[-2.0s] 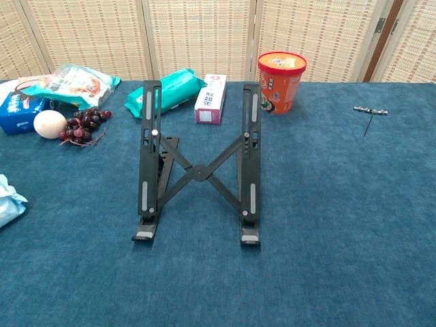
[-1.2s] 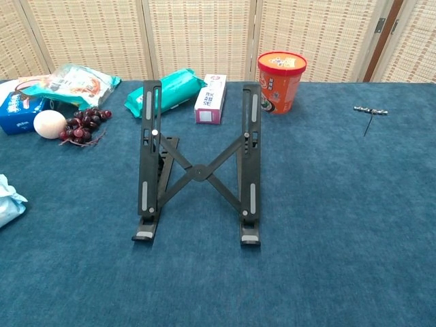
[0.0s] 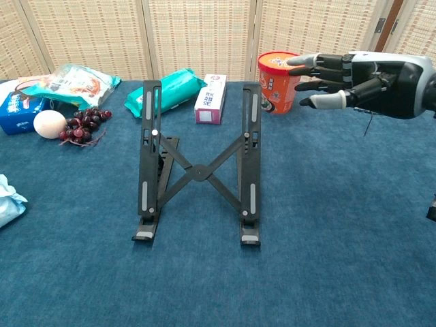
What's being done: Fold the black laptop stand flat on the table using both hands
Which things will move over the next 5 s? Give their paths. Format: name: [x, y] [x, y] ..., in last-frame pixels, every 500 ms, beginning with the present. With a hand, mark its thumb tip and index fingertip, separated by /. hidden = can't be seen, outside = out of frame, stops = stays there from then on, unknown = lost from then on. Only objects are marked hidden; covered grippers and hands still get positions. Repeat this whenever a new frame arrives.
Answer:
black laptop stand: [199, 168] [199, 168] [191, 170] [187, 174] [185, 183] stops
right robot hand: [300, 103]/[286, 62] [258, 108]/[241, 72] [245, 96]/[226, 62] [272, 95]/[226, 35] [297, 125]/[229, 46] [293, 128]/[234, 50] [267, 157]/[219, 91] [251, 190]/[206, 131] [250, 205]/[205, 145] [320, 149]/[266, 81] [428, 69]/[361, 0]

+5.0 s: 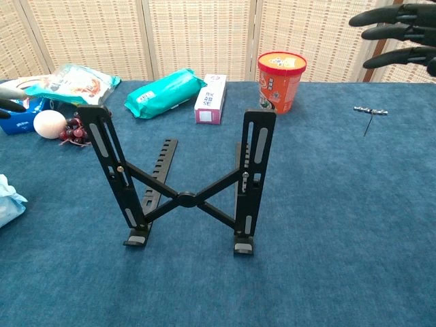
black laptop stand: [185, 186] [185, 186] [185, 186] [184, 187] [184, 187] [184, 187] [185, 186] [189, 174] [195, 192] stops
left robot hand: [0, 136]/[29, 96] [29, 153]/[93, 102] [66, 172]/[139, 127] [81, 183]/[154, 143] [59, 147]/[130, 110] [9, 110]/[76, 69] [2, 101]/[47, 54] [0, 109]/[35, 49] [12, 142]/[56, 71] [68, 175]/[108, 113] [99, 176]/[134, 114]
right robot hand: [428, 69]/[361, 0] [435, 61]/[385, 0] [435, 67]/[395, 0] [435, 73]/[402, 0] [414, 109]/[366, 30] [341, 152]/[289, 70] [256, 152]/[225, 83] [239, 132]/[230, 76] [277, 109]/[261, 30] [319, 165]/[276, 76] [303, 186]/[258, 105]

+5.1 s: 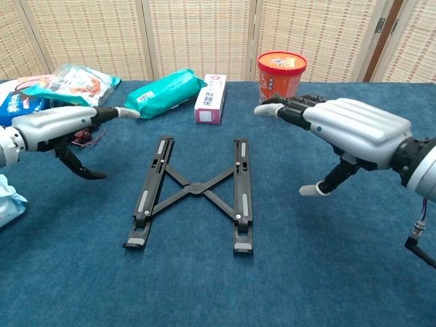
left robot hand: [106, 176]/[140, 114] [123, 183]/[155, 124] [131, 187]/[160, 127] [138, 189]/[164, 129] [144, 190]/[168, 130] [150, 191]/[173, 131] [152, 191]/[174, 130] [133, 177]/[156, 114] [90, 159]/[111, 92] [66, 153]/[85, 86] [53, 153]/[69, 86]
right robot hand: [300, 191]/[255, 111] [283, 202]/[237, 129] [269, 207]/[225, 138] [254, 209]/[211, 143] [244, 208]/[199, 143] [233, 206]/[188, 140] [227, 199]/[184, 132] [239, 184]/[191, 117] [248, 183]/[177, 134] [242, 193]/[164, 158] [231, 204]/[156, 180]

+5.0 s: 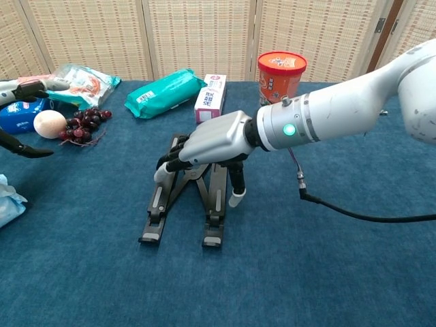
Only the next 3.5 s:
black laptop stand: [190, 187] [190, 187] [189, 187] [181, 185] stops
left robot hand: [53, 153]/[69, 86] [47, 151]/[61, 86] [48, 151]/[62, 85] [48, 150]/[61, 84] [48, 150]/[61, 84] [42, 148]/[57, 81] [34, 145]/[50, 75] outside
right robot hand: [231, 204]/[156, 180] [226, 207]/[150, 187] [225, 208]/[148, 189] [207, 202]/[138, 181] [198, 198]/[133, 176] [216, 176]/[157, 146] [249, 142]/[199, 100] [395, 119]/[355, 58]

